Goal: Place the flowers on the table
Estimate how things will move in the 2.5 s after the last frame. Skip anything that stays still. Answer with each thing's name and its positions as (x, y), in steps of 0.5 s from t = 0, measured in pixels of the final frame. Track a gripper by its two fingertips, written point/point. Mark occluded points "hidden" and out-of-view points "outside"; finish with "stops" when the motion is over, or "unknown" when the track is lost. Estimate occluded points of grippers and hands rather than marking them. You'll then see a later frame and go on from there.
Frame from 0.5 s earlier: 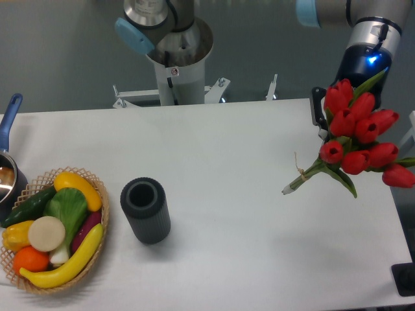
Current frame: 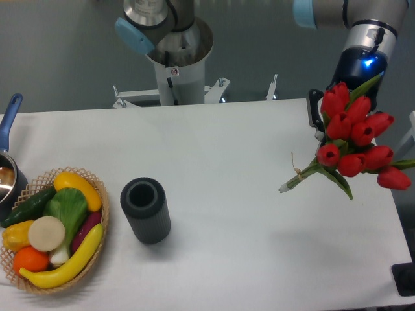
red tulip bouquet: (352, 143) (325, 154) (298, 165) (276, 179) (278, 211) (274, 221)
gripper: (337, 158)/(318, 151) (338, 154)/(318, 150) (301, 142)/(283, 141) (287, 167)/(273, 163) (289, 198)/(276, 193) (291, 210)/(271, 203)

